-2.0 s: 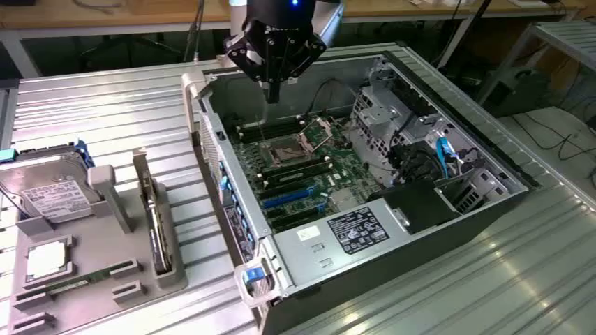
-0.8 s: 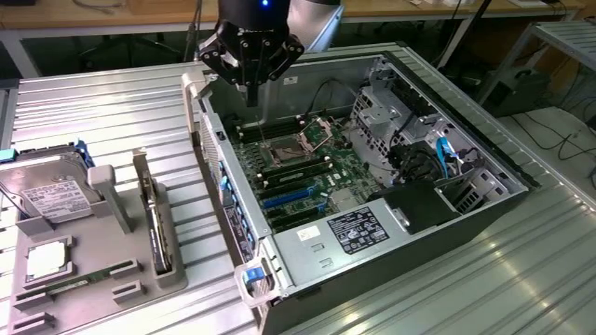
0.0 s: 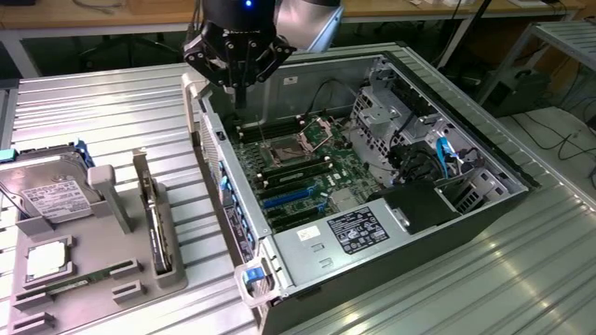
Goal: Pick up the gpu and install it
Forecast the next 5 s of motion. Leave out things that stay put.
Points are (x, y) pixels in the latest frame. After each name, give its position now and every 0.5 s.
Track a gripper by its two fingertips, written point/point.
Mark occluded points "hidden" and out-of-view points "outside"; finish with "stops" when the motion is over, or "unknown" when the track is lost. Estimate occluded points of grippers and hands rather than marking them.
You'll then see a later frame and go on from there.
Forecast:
gripper: (240, 105)/(239, 105) (227, 107)/(227, 107) (220, 108)/(220, 108) (214, 109)/(214, 109) (208, 110)/(208, 110) (201, 112)/(200, 112) (193, 113)/(192, 113) (184, 115)/(183, 115) (176, 117)/(175, 117) (171, 117)/(171, 118) (165, 119)/(164, 120)

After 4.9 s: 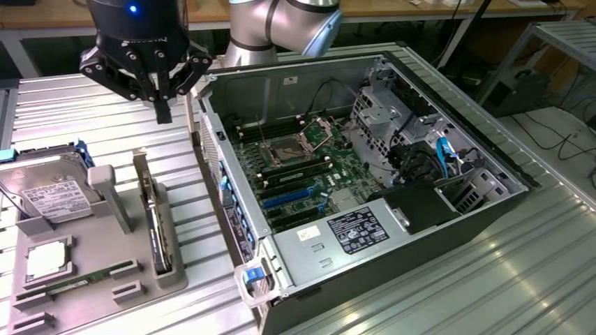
gripper: (166, 119)/(165, 119) (162, 122)/(162, 122) (161, 125)/(161, 125) (158, 126)/(158, 126) (154, 131)/(154, 131) (150, 138)/(149, 138) (145, 143)/(144, 143) (140, 146)/(140, 147) (137, 149)/(137, 149) (133, 153)/(133, 153) (128, 155)/(128, 155)

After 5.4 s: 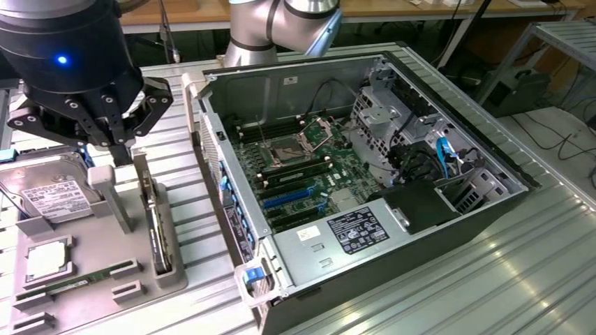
gripper: (125, 160)/(124, 160) (122, 166)/(121, 167) (121, 168)/(121, 168) (121, 168)/(121, 169) (121, 168)/(121, 169) (130, 166)/(112, 171) (142, 163)/(99, 172) (148, 160)/(90, 173) (148, 160)/(91, 173) stops

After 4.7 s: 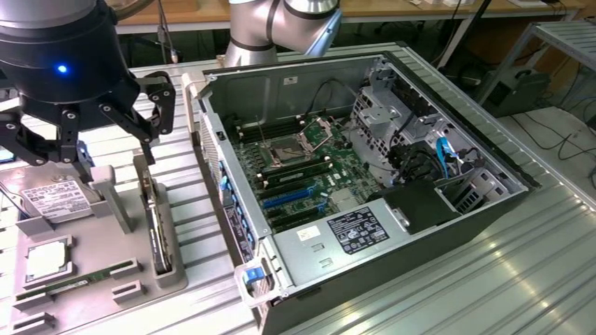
gripper: (147, 160)/(91, 176) (147, 162)/(92, 179) (148, 165)/(93, 182) (150, 169)/(96, 184) (152, 173)/(98, 187) (152, 173)/(99, 188) (153, 174)/(100, 189) (153, 176)/(102, 190) (154, 176)/(103, 190) (155, 180)/(105, 193) (156, 182)/(107, 196)

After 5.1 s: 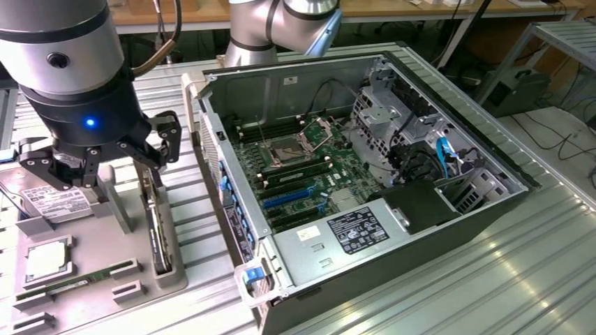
gripper: (156, 183)/(107, 197) (157, 185)/(109, 199) (158, 188)/(110, 201) (158, 190)/(111, 204) (159, 193)/(113, 207) (160, 196)/(114, 210) (161, 199)/(115, 212) (162, 201)/(116, 215) (163, 204)/(118, 217) (165, 206)/(120, 220) (167, 209)/(123, 222)

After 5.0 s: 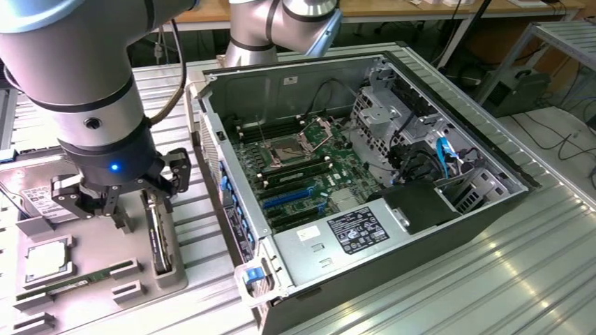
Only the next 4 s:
gripper: (167, 209)/(123, 222) (169, 211)/(126, 223) (171, 216)/(128, 228) (172, 219)/(130, 231) (172, 221)/(131, 233) (173, 223)/(132, 235) stops

